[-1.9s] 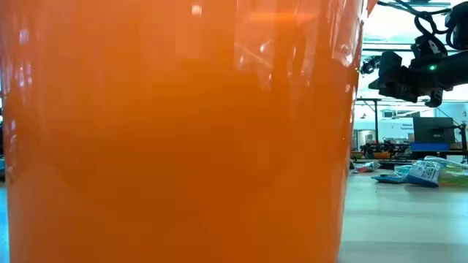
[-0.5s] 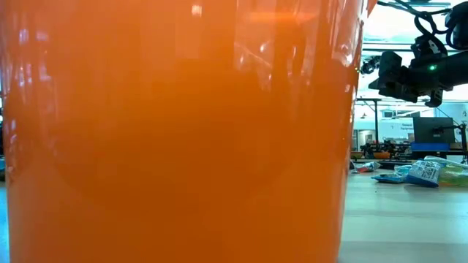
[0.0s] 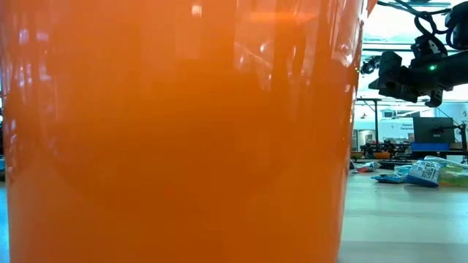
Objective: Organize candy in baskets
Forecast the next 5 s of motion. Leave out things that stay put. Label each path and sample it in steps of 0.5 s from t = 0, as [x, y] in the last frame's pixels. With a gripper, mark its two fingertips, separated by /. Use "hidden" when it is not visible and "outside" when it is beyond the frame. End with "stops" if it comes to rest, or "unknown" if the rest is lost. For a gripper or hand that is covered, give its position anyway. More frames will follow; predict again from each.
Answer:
black robot gripper: [369, 86]/[379, 92] [369, 86]/[379, 92] [369, 86]/[379, 92] [369, 86]/[379, 92] [369, 86]/[379, 92] [368, 86]/[378, 92] [368, 86]/[378, 92] [368, 84]/[377, 92] [368, 84]/[376, 93] [369, 84]/[377, 94] [377, 69]/[386, 80]

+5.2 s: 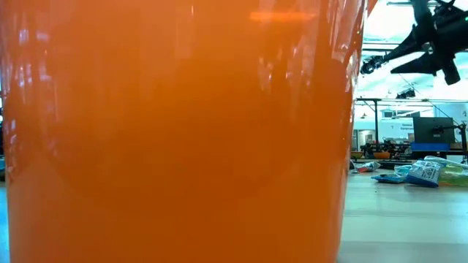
black robot gripper: [382, 59]/[390, 72] [385, 58]/[392, 71] [386, 58]/[392, 72] [386, 58]/[393, 72] [368, 34]/[374, 49] [363, 20]/[363, 33] [357, 24]/[359, 37] [351, 28]/[355, 42] [347, 29]/[352, 43] [351, 19]/[356, 31] [366, 18]/[373, 27]

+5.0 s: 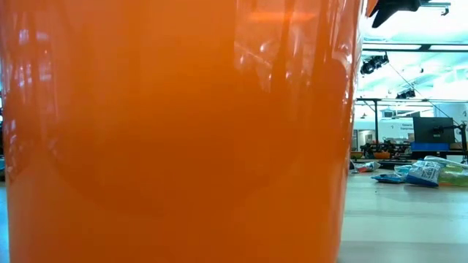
black robot gripper: [366, 18]/[373, 27] [367, 12]/[374, 19] [364, 19]/[371, 27] [364, 26]/[371, 34] [352, 53]/[359, 62] [344, 81]/[355, 88] [340, 107]/[355, 113] [337, 131]/[356, 136] [337, 155]/[357, 158] [339, 170]/[356, 172] [346, 167]/[354, 167]

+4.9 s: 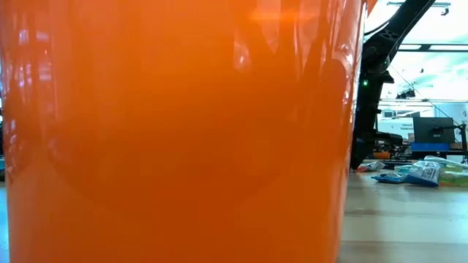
black robot gripper: [345, 169]/[353, 169] [350, 157]/[356, 157] [352, 94]/[359, 95] outside outside outside outside [406, 64]/[417, 66] [386, 89]/[398, 92] [369, 123]/[377, 126] [361, 146]/[367, 147]

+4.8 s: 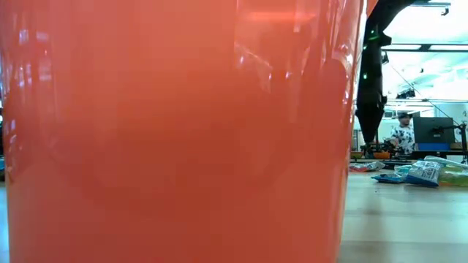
black robot gripper: [365, 142]/[370, 142] [356, 153]/[362, 154] [349, 163]/[356, 165] [347, 171]/[355, 172] [352, 159]/[358, 160] outside outside outside outside outside [271, 102]/[282, 106]

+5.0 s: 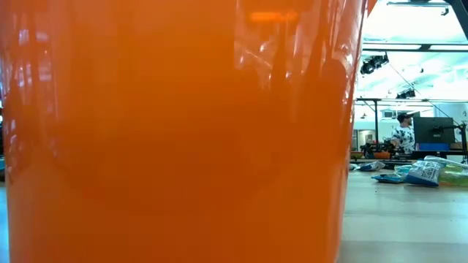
black robot gripper: [271, 102]/[282, 106] [303, 113]/[318, 117] [315, 117]/[332, 121] [326, 122]/[347, 125] [333, 124]/[355, 128] [339, 129]/[362, 132] [347, 144]/[369, 146] [363, 162]/[376, 161] [364, 166]/[378, 167] [367, 162]/[379, 163] [370, 156]/[378, 157]

